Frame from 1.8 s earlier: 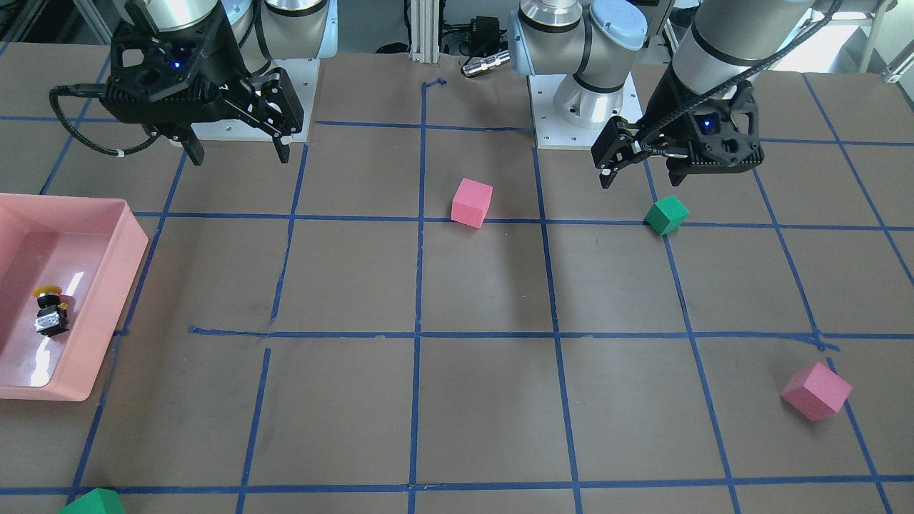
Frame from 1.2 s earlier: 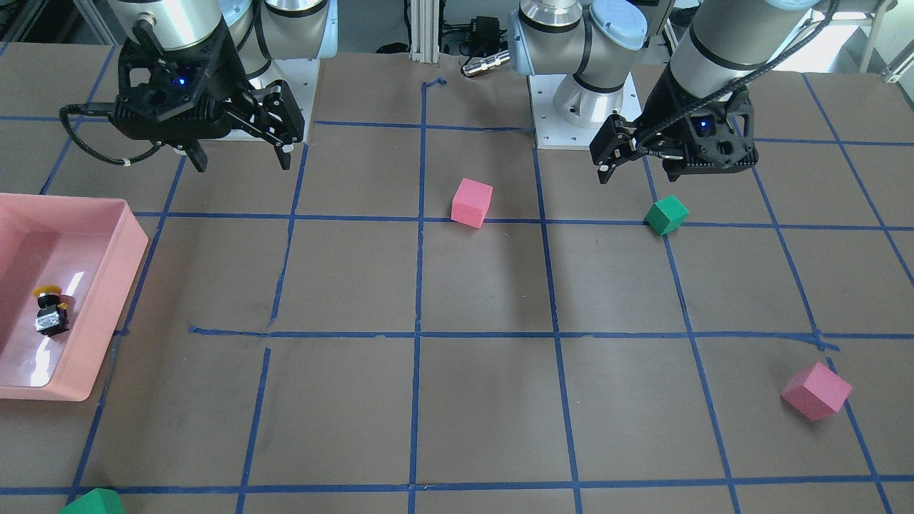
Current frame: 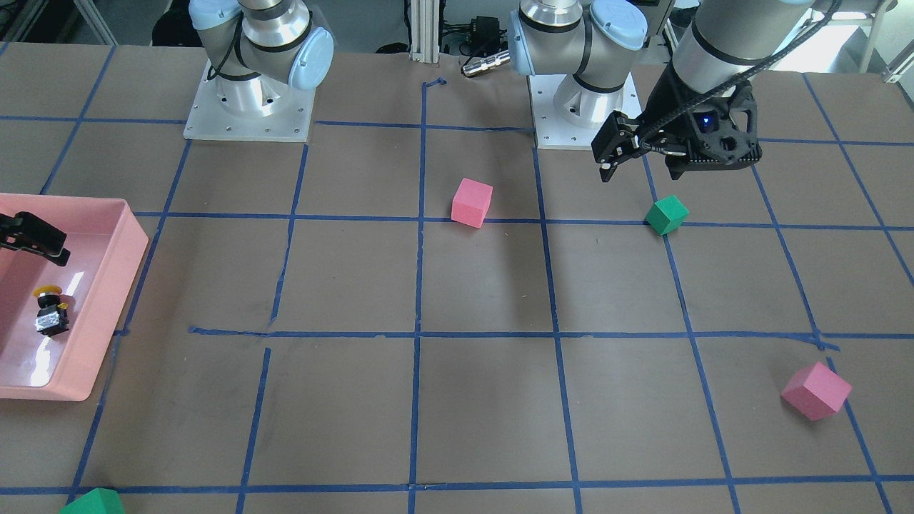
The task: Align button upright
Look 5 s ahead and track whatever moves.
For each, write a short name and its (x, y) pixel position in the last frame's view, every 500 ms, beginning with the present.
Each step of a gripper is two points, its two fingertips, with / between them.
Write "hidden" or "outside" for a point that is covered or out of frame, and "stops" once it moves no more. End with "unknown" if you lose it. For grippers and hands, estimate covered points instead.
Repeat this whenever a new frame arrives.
robot's right gripper: (67, 259)/(3, 253) (51, 292)/outside (60, 300)/(1, 297) (67, 305)/(9, 305) (77, 314)/(19, 321) (70, 314)/(10, 325) (81, 309)/(24, 320) (89, 307)/(34, 322) stops

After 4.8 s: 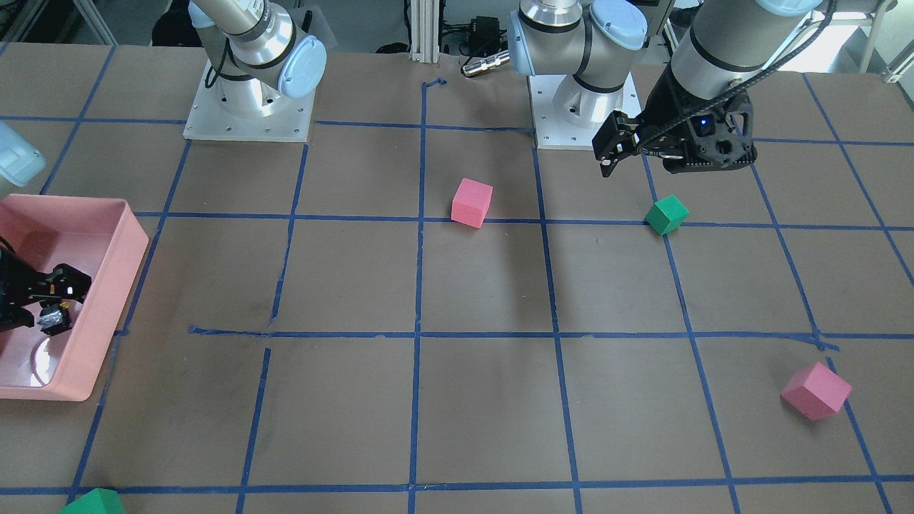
yellow-capped black push button: (53, 311) (55, 311) (58, 311) (46, 308) (29, 304) (13, 301) (34, 300) (81, 301) (228, 312) (375, 322) hidden
robot's right gripper: (90, 305)/(35, 322) (93, 304)/(39, 323) (93, 304)/(40, 324) (78, 312)/(54, 321) (67, 312)/(42, 321) (36, 306)/(8, 315) (26, 295)/outside (101, 304)/(69, 308) (266, 313)/(238, 315) (387, 319)/(362, 321) (431, 325)/(408, 328)

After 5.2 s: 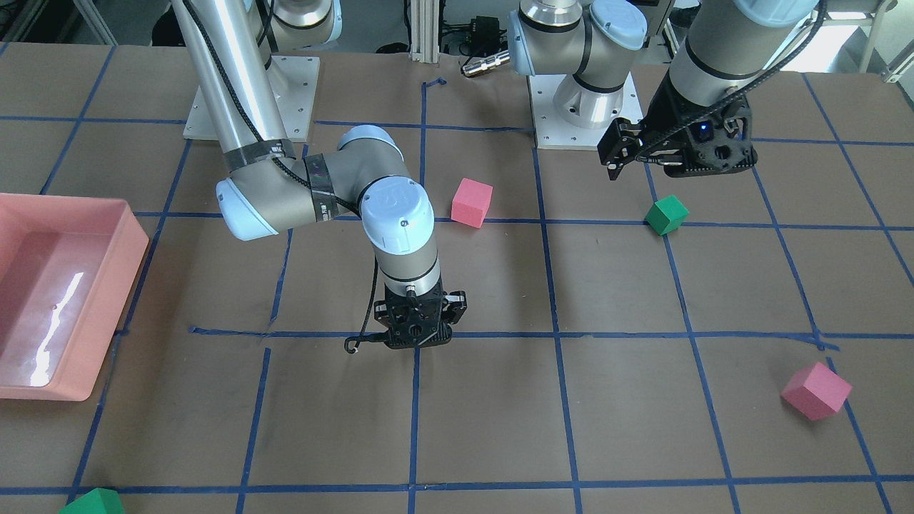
robot's left gripper: (676, 169)/(614, 175) (675, 169)/(613, 176) (676, 169)/(614, 175) (676, 169)/(614, 175) (675, 171)/(613, 176) (651, 156)/(589, 156) (589, 214)/(531, 203) (543, 269)/(488, 258) (496, 293)/(443, 289) (470, 311)/(420, 307) (457, 311)/(408, 310)
robot's right gripper: (438, 328)/(415, 330) (440, 329)/(417, 332) (448, 320)/(402, 326) (392, 286)/(328, 291) (251, 203)/(172, 204) (232, 159)/(150, 160) (266, 180)/(188, 184) (273, 184)/(196, 189) stops

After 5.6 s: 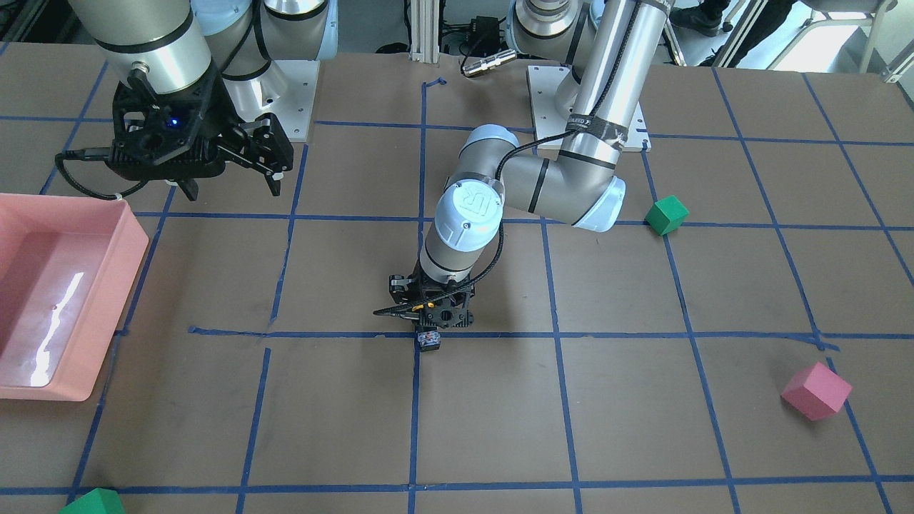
yellow-capped black push button: (428, 327) (426, 318) (424, 306) (422, 294) stops
robot's left gripper: (438, 308)/(408, 308) (430, 300)/(409, 301) (429, 278)/(409, 284) (403, 267)/(389, 282) (415, 267)/(409, 285) (417, 272)/(414, 290) (416, 273)/(414, 291) (416, 274)/(414, 293) (416, 273)/(414, 292) (418, 270)/(415, 291) (424, 259)/(419, 297)

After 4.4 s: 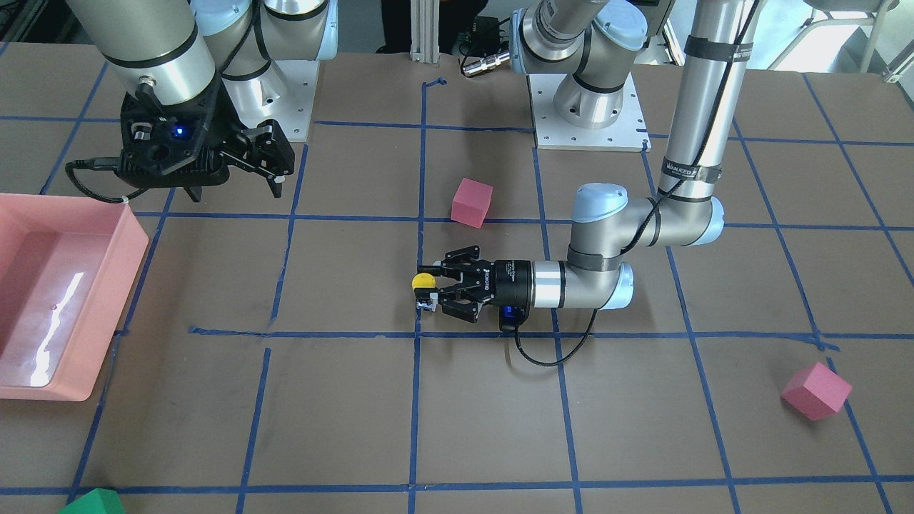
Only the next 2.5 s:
robot's left gripper: (417, 272)/(414, 291) (424, 260)/(418, 297) (452, 260)/(440, 309) (537, 272)/(509, 310) (669, 263)/(612, 281) (694, 202)/(629, 213)

